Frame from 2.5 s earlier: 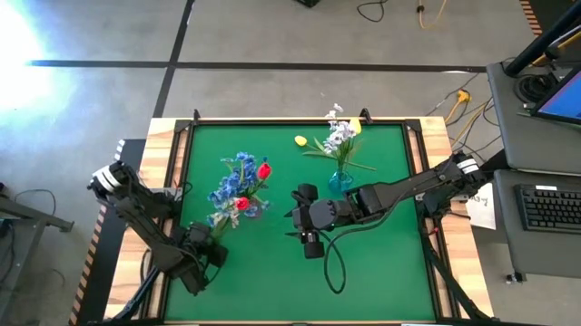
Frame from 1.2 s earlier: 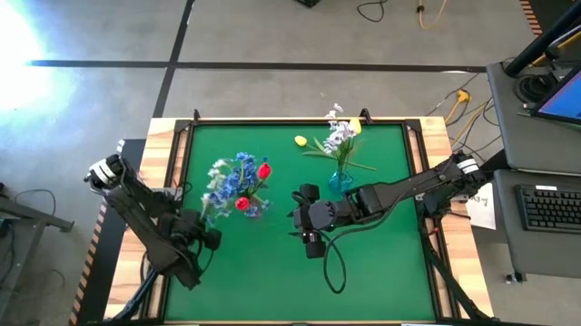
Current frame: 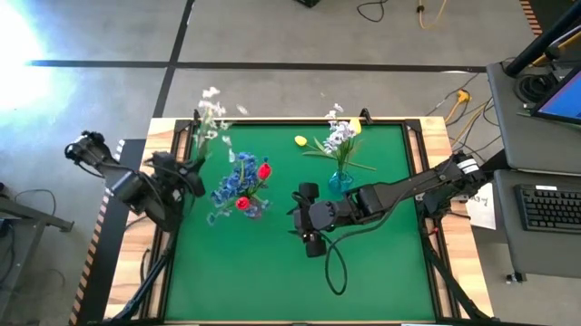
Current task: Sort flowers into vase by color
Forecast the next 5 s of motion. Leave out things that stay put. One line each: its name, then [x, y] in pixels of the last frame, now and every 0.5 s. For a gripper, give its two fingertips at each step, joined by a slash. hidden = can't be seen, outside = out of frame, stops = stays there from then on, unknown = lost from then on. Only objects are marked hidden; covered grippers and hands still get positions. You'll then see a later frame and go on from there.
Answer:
white blossom sprig: [208, 136] [210, 125] [251, 147] [293, 160] [316, 160] [327, 162] [355, 151] [377, 153] [374, 155] [370, 156] [364, 156]
robot's left gripper: [203, 159]/[203, 159] [197, 135]/[197, 135] [240, 166]/[240, 166] [272, 171]/[272, 171] [295, 173]/[295, 173] [286, 165]/[291, 179] [269, 159]/[275, 178] [252, 152]/[258, 170] [247, 150]/[253, 168] stops
robot's right gripper: [289, 231]/[287, 216] [290, 199]/[290, 182] [285, 187]/[282, 165] [283, 188]/[280, 156] [283, 184]/[280, 160] [286, 175]/[286, 175] [328, 155]/[328, 154] [350, 148]/[350, 148] [350, 150]/[350, 150] [349, 151]/[349, 150] [344, 155]/[348, 150]

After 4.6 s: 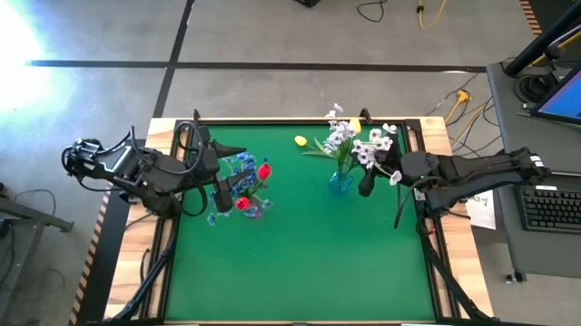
white blossom sprig: [369, 156] [362, 156] [355, 158] [345, 160] [336, 162] stops
robot's right gripper: [349, 151]/[349, 151] [344, 157]/[348, 149] [345, 164]/[356, 147] [344, 171]/[356, 153] [351, 173]/[361, 155] [368, 158]/[379, 143] [376, 160]/[396, 153] [381, 155]/[401, 147] [375, 151]/[393, 146] [367, 158]/[382, 152] [359, 159]/[373, 151]

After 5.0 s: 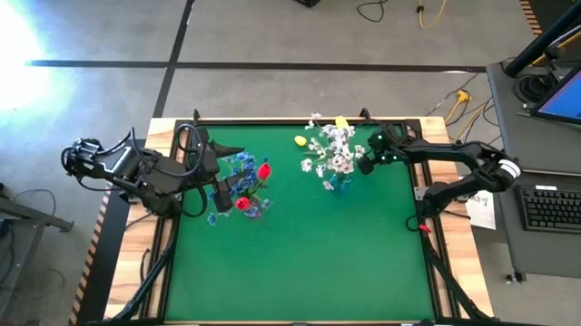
yellow tulip: [322, 155] [322, 155] [322, 155] [324, 152] [326, 150] [332, 147] [344, 144] [356, 145] stops
robot's right gripper: [359, 159]/[373, 151] [358, 161]/[367, 152] [357, 164]/[363, 156] [359, 164]/[363, 160] [362, 164]/[362, 164] [362, 164]/[362, 164] [373, 167]/[373, 167] [376, 169]/[376, 169] [377, 178]/[381, 176] [360, 155]/[368, 151] [357, 148]/[363, 144]

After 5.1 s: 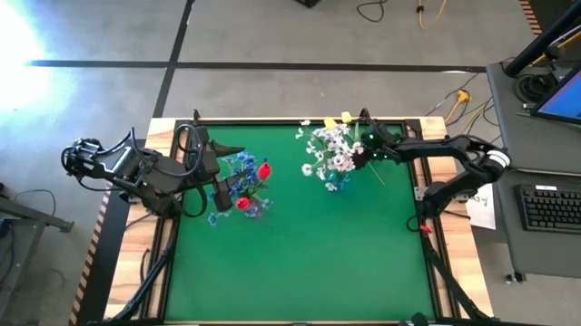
yellow tulip: [358, 145] [358, 145] [362, 140] [367, 118] [376, 99] [381, 91] [383, 88] [372, 115] [357, 151] [342, 176] [324, 196]
robot's left gripper: [245, 150]/[252, 168] [245, 150]/[252, 168] [245, 150]/[252, 168] [245, 150]/[252, 168] [247, 151]/[254, 169] [249, 153]/[256, 171] [267, 170]/[270, 189] [284, 178]/[287, 197] [304, 187]/[307, 207] [326, 189]/[330, 210] [335, 199]/[337, 213]
robot's right gripper: [357, 150]/[363, 146] [359, 151]/[362, 149] [365, 145]/[365, 145] [371, 127]/[372, 127] [380, 114]/[380, 113] [384, 107]/[384, 107] [382, 106]/[383, 106] [379, 129]/[379, 129] [350, 167]/[350, 167] [337, 195]/[337, 194] [328, 203]/[327, 203]

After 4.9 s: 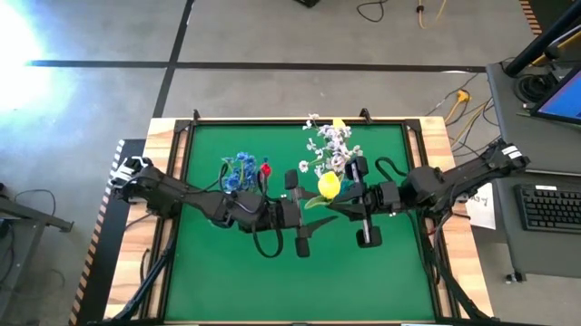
yellow tulip: [324, 196] [327, 198] [340, 200] [344, 202] [362, 194] [390, 180] [390, 165] [390, 150] [383, 147] [374, 152] [369, 154]
robot's left gripper: [334, 197]/[337, 215] [334, 204]/[334, 205] [323, 201]/[323, 201] [321, 203]/[321, 203] [320, 198]/[323, 206] [314, 217]/[319, 235] [307, 236]/[310, 254] [296, 216]/[301, 233] [292, 214]/[296, 231] [290, 214]/[294, 230] [288, 209]/[293, 225]
robot's right gripper: [327, 203]/[327, 202] [328, 204]/[327, 204] [324, 202]/[323, 197] [324, 207]/[323, 196] [332, 208]/[332, 208] [369, 205]/[369, 205] [364, 201]/[364, 201] [369, 155]/[369, 155] [363, 153]/[363, 153] [357, 158]/[357, 158] [355, 159]/[356, 159]

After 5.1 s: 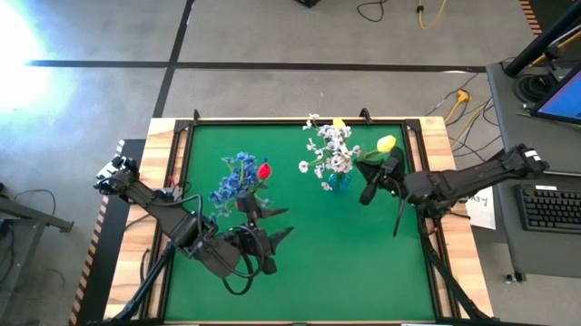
yellow tulip: [369, 155] [362, 165] [359, 170] [359, 172] stops
robot's left gripper: [288, 209]/[293, 225] [288, 209]/[293, 225] [281, 202]/[286, 218] [236, 172]/[242, 189] [233, 210]/[234, 228] [213, 228]/[210, 245] [211, 222]/[209, 238] [208, 230]/[202, 243] [212, 227]/[212, 228] [219, 205]/[219, 205] [226, 188]/[226, 188]
robot's right gripper: [354, 160]/[354, 160] [352, 162]/[353, 161] [352, 164]/[359, 155] [364, 164]/[370, 151] [375, 166]/[379, 147] [392, 174]/[391, 152] [396, 178]/[393, 159] [391, 181]/[389, 163] [385, 188]/[384, 170] [376, 185]/[378, 169] [377, 185]/[378, 170]

